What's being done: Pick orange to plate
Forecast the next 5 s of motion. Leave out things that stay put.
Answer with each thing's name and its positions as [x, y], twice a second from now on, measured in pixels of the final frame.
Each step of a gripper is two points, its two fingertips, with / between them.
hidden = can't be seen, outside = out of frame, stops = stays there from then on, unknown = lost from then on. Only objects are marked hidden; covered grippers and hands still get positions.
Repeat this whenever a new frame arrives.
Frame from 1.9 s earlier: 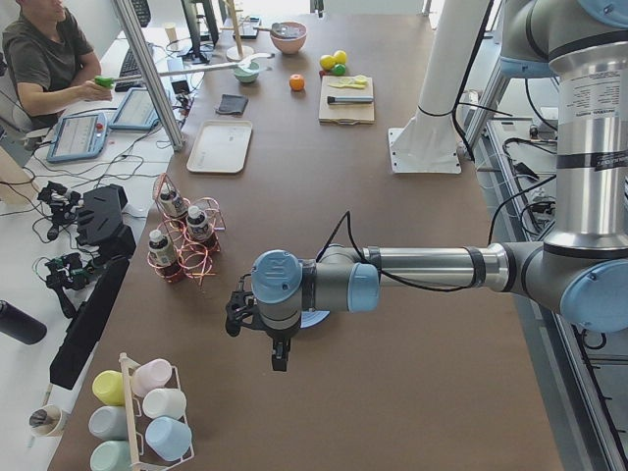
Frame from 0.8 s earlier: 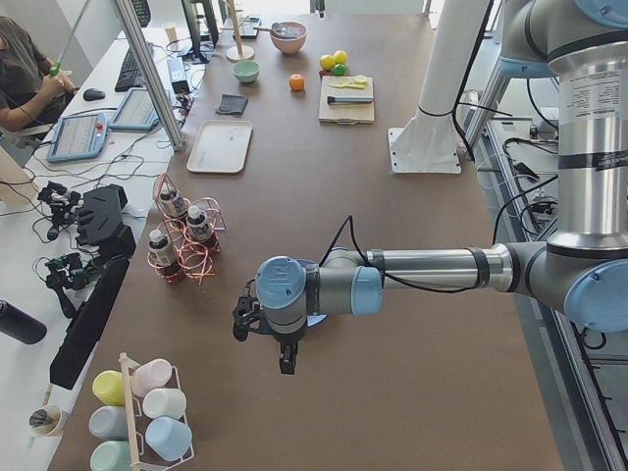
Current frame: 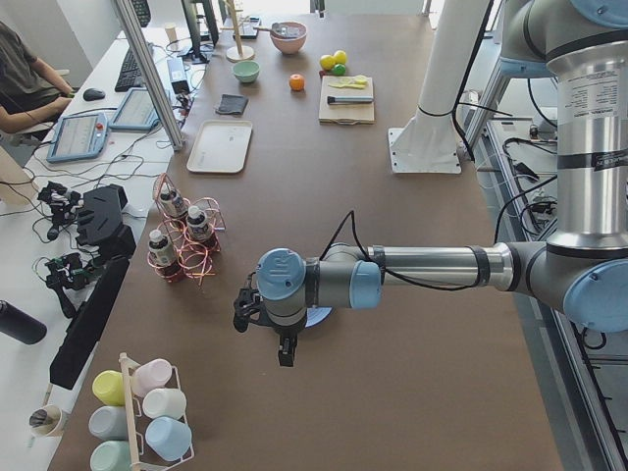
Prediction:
robot's left gripper: [290, 357]/[295, 321] [289, 353]/[294, 317] [287, 351]/[294, 315] [287, 348]/[293, 312] [283, 341]/[292, 307] [283, 329]/[288, 298] [281, 344]/[286, 315] [283, 346]/[288, 319] [287, 341]/[292, 317] [289, 337]/[293, 318] [288, 328]/[289, 322]

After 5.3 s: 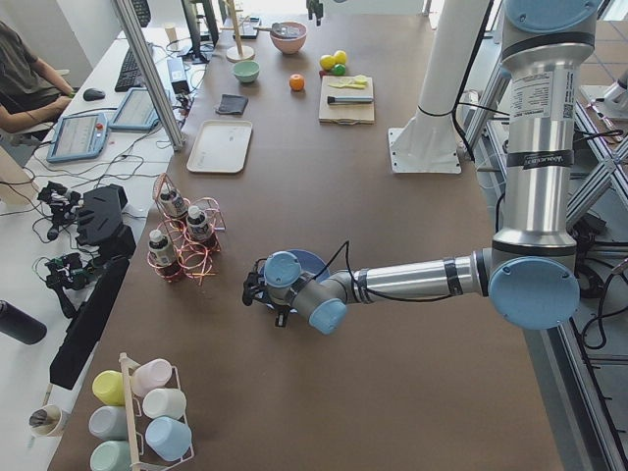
blue plate: [294, 281] [286, 226] [296, 180] [304, 165] [313, 156] [321, 148] stops
orange: [296, 82] [296, 82] [296, 82] [296, 82] [296, 82] [296, 83] [293, 85] [290, 87] [299, 100] [313, 120] [325, 136]
robot's left gripper: [285, 314]/[286, 313] [281, 255]/[281, 254] [295, 200]/[295, 199] [314, 177]/[314, 176] [322, 171]/[322, 170] [327, 167]/[327, 166] [329, 171]/[326, 159] [322, 172]/[317, 152] [294, 189]/[291, 167] [275, 212]/[275, 189] [273, 213]/[273, 190]
robot's right gripper: [319, 27]/[312, 21] [315, 32]/[308, 27] [307, 49]/[302, 42] [303, 71]/[298, 62] [299, 83]/[293, 73] [298, 85]/[293, 76] [298, 86]/[294, 78] [293, 88]/[289, 81] [297, 101]/[295, 95] [317, 128]/[315, 120] [324, 140]/[322, 132]

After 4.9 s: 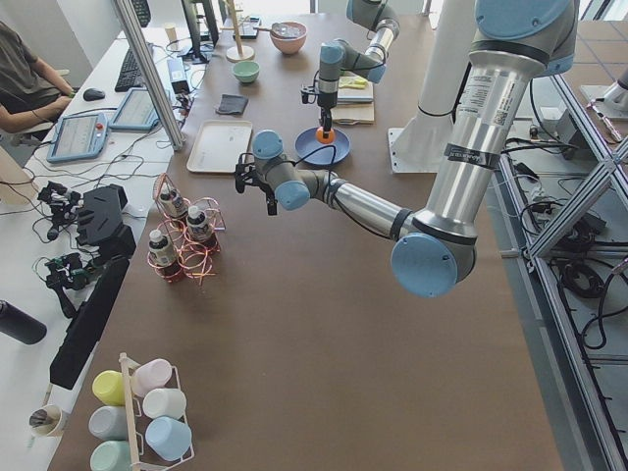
robot's left gripper: [273, 213]/[273, 190] [273, 213]/[273, 189] [273, 212]/[273, 189] [271, 216]/[271, 193] [249, 264]/[254, 236] [247, 302]/[254, 270] [251, 322]/[259, 289] [256, 348]/[265, 314] [261, 351]/[268, 317] [260, 348]/[268, 314] [259, 346]/[268, 311]
robot's right gripper: [324, 139]/[322, 130] [324, 145]/[322, 136] [324, 147]/[323, 138] [317, 136]/[315, 125] [294, 80]/[295, 73] [296, 39]/[294, 32] [307, 17]/[305, 10] [310, 16]/[308, 9] stops

